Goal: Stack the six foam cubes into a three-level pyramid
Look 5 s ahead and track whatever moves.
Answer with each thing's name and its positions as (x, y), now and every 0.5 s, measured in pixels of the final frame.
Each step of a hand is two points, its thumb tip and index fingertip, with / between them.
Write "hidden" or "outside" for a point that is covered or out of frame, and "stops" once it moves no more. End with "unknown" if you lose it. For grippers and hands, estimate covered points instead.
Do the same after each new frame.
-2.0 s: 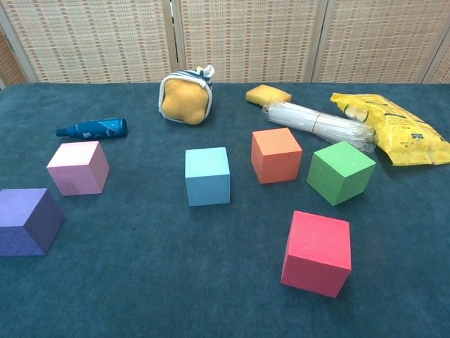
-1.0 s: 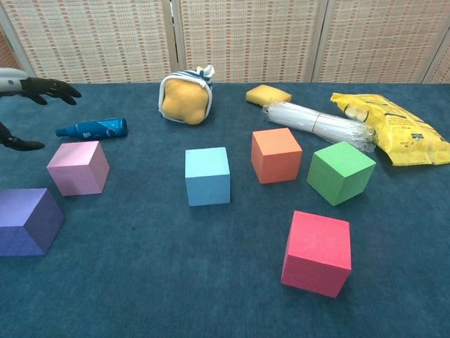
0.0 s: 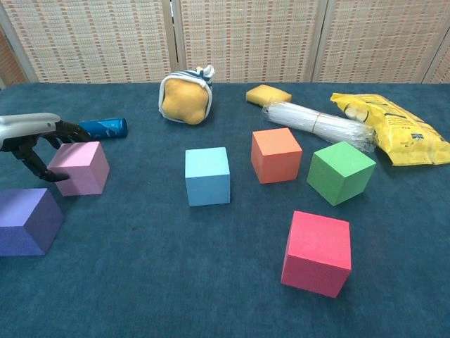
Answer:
pink foam cube: (79, 168) (122, 158) (158, 168) (165, 172) (167, 173) stops
left robot hand: (69, 177)/(91, 140) (112, 167)/(136, 132) (151, 177)/(174, 141) (157, 180)/(179, 145) (161, 181)/(182, 146) (165, 182)/(186, 147) (165, 182)/(186, 148) (165, 183)/(186, 148) (161, 182)/(186, 142) (134, 165)/(166, 114) (59, 113)/(91, 56)

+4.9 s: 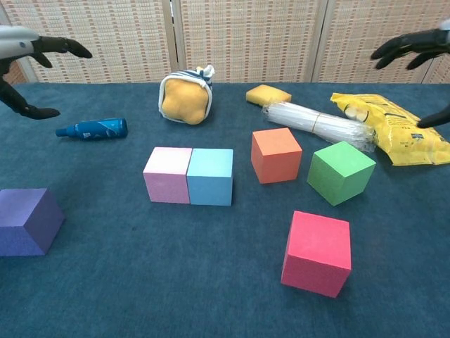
orange foam cube: (276, 156) (276, 156) (276, 155) (276, 152) (280, 165) (263, 173) (256, 176) (254, 175) (256, 175) (252, 175) (248, 176)
right robot hand: (418, 125)/(372, 58) (315, 139)/(282, 96) (286, 160)/(264, 126) (282, 159)/(270, 125) (283, 174)/(275, 137) (265, 181)/(259, 144) (257, 185)/(254, 147) (255, 186)/(252, 147) (257, 185)/(254, 146) (253, 185)/(250, 147) (249, 186)/(246, 147)

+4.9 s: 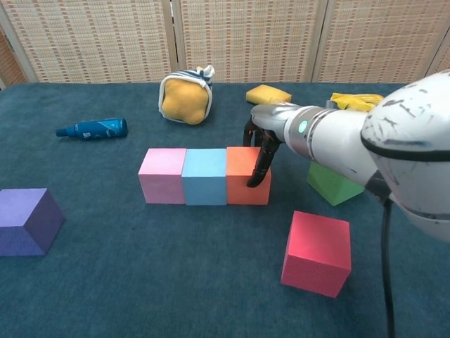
left robot hand: outside outside outside outside outside outside outside outside outside (18, 127)/(0, 63) (13, 187)/(26, 131)
right robot hand: (249, 185)/(246, 147) (250, 190)/(245, 148) (250, 190)/(244, 148) (249, 190)/(243, 147) (249, 191)/(241, 146) (259, 179)/(245, 118) (273, 171)/(259, 112) (268, 175)/(254, 118) (276, 160)/(262, 99) (371, 99)/(360, 26) (396, 108)/(384, 35)

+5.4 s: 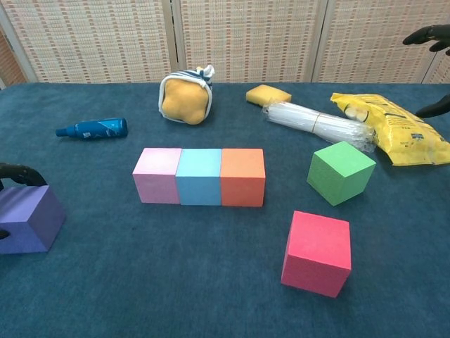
purple foam cube: (25, 219) (72, 156) (133, 123) (166, 138) (171, 141) (176, 144) stops
left robot hand: (9, 234)/(46, 185) (59, 165)/(89, 121) (123, 129)/(151, 90) (160, 144)/(185, 108) (167, 147)/(192, 111) (173, 150)/(196, 114) (173, 151)/(198, 113) (172, 153)/(202, 109) (170, 155)/(205, 103) (136, 121)/(167, 60) (69, 103)/(96, 38)
right robot hand: (416, 115)/(404, 43) (438, 102)/(430, 29) (449, 95)/(446, 21) outside outside outside outside outside outside (444, 139)/(411, 70) (411, 154)/(378, 97)

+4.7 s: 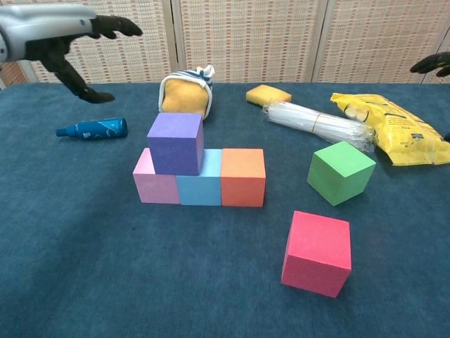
green foam cube: (340, 173) (340, 173) (339, 169) (326, 146) (278, 125) (244, 132) (239, 140) stops
left robot hand: (114, 98)/(141, 34) (40, 106)/(65, 41) (4, 113)/(23, 50) outside outside outside outside outside outside outside outside
right robot hand: (444, 139)/(411, 70) (389, 164)/(356, 115) (360, 174)/(335, 136) (343, 153)/(328, 115) (290, 132)/(286, 94) (251, 138)/(252, 101) (245, 146)/(246, 109) (243, 151)/(237, 94) (252, 148)/(226, 95) (254, 154)/(227, 111) (249, 155)/(234, 110)

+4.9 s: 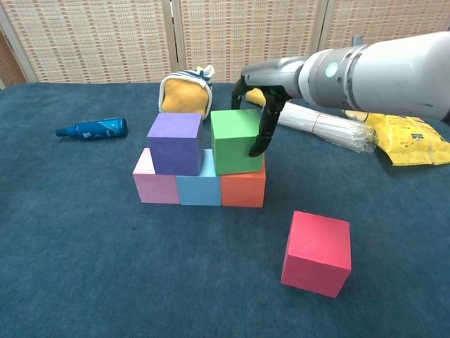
green foam cube: (238, 142) (230, 141) (224, 141) (222, 144) stops
left robot hand: outside outside outside outside outside outside outside outside outside (0, 92)/(4, 25) (0, 106)/(8, 41)
right robot hand: (251, 155)/(234, 111) (242, 154)/(231, 110) (236, 155)/(229, 110) (233, 158)/(227, 113) (231, 160)/(226, 114) (231, 160)/(226, 114) (231, 160)/(225, 114) (231, 163)/(220, 114) (247, 138)/(233, 75) (331, 109)/(316, 38) (391, 201)/(340, 116)

